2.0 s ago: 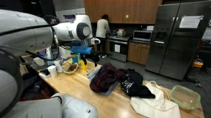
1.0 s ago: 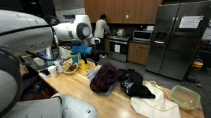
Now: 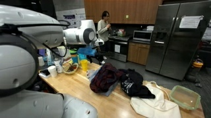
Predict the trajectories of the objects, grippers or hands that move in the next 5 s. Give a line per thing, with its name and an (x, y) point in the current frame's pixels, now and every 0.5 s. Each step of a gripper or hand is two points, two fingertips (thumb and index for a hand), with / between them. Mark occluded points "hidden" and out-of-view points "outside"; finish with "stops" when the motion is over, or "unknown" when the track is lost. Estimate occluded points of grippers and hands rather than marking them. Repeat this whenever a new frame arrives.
human hand on the left: (109, 24)/(111, 25) (122, 25)/(124, 26) (148, 27)/(149, 29) (185, 31)/(187, 32) outside outside outside outside outside outside outside
human hand on the right: (110, 28)/(111, 29) (123, 29)/(124, 30) (134, 29)/(135, 30) outside outside outside outside outside outside outside outside
gripper: (100, 65)/(92, 63) (101, 67)/(93, 65) (103, 68)/(96, 65) (107, 68)/(101, 65) (107, 70)/(101, 66) (106, 71)/(102, 68) (104, 70)/(103, 70) (101, 63)/(100, 63) (100, 54)/(99, 53) (101, 58)/(97, 56) (104, 66)/(99, 62)

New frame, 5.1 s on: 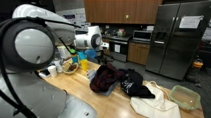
red plaid shirt: (105, 77) (105, 78) (105, 77) (104, 75) (103, 72) (102, 69) (101, 66) (99, 62) (97, 59) (92, 54) (86, 50)
gripper: (105, 67)/(100, 64) (105, 69)/(100, 66) (103, 69)/(101, 67) (102, 65)/(101, 65) (100, 56)/(99, 56) (94, 49)/(94, 48) (91, 43)/(91, 43) (90, 39)/(89, 39) (84, 35)/(83, 35) (74, 29)/(73, 30) (69, 24)/(68, 24)

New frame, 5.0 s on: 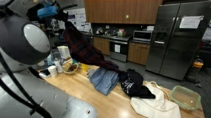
red plaid shirt: (86, 50) (86, 49) (80, 47) (75, 47) (73, 48) (71, 51) (71, 54) (76, 59) (82, 60) (85, 63) (87, 67)
blue denim garment: (104, 80) (104, 80) (103, 80) (102, 80) (101, 80) (100, 80) stops
grey plush toy: (91, 73) (91, 73) (89, 75) (86, 76) (85, 77) hidden hidden hidden hidden hidden hidden
gripper: (69, 24)/(68, 24) (71, 21)/(70, 21) (59, 7)/(58, 7) (51, 1)/(50, 1) outside outside (61, 8)/(60, 9) (84, 23)/(83, 24) (94, 27)/(93, 27) (96, 40)/(96, 40) (99, 52)/(99, 52)

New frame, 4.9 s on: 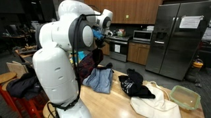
red plaid shirt: (87, 66) (86, 69) (89, 70) (97, 69) (103, 69) (104, 70) (105, 73) stops
blue denim garment: (100, 80) (100, 81) (102, 83) (104, 85) (105, 87) (105, 87) stops
gripper: (98, 51)/(97, 50) (104, 54)/(104, 54) (111, 57)/(110, 56) (121, 60)/(121, 59) (129, 60)/(128, 59) (131, 59)/(131, 58) (133, 58)/(133, 56) (130, 60)/(127, 53) (115, 61)/(108, 53) (97, 60)/(89, 56) (94, 64)/(84, 63)

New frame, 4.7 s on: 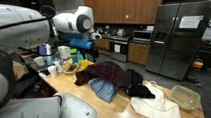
red plaid shirt: (105, 74) (105, 74) (105, 74) (105, 74) (105, 74) (105, 74) (105, 74) (104, 74) (103, 72) (101, 68) (98, 64)
blue denim garment: (104, 88) (104, 88) (104, 88) (104, 88) (104, 88) (104, 88) (104, 88) (104, 87) (103, 87) (102, 85) (100, 84)
gripper: (95, 62)/(85, 60) (94, 65)/(85, 65) (98, 69)/(89, 70) (97, 71)/(88, 72) (93, 68)/(84, 70) (93, 71)/(84, 73) (93, 72)/(84, 73) (94, 69)/(86, 70) (93, 69)/(90, 69) (93, 64)/(92, 65) (90, 51)/(89, 51)

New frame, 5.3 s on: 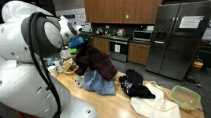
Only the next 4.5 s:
red plaid shirt: (95, 62) (93, 60) (92, 58) (91, 56) (91, 52) (96, 51) (102, 49) (113, 55) (120, 64) (112, 72)
gripper: (88, 47)/(87, 47) (86, 43)/(85, 44) (85, 42)/(85, 42) (87, 38)/(86, 38) (89, 32)/(89, 33) (98, 32)/(97, 32) (109, 30)/(108, 30) (119, 29)/(118, 29) (118, 38)/(117, 38) (97, 54)/(97, 54)

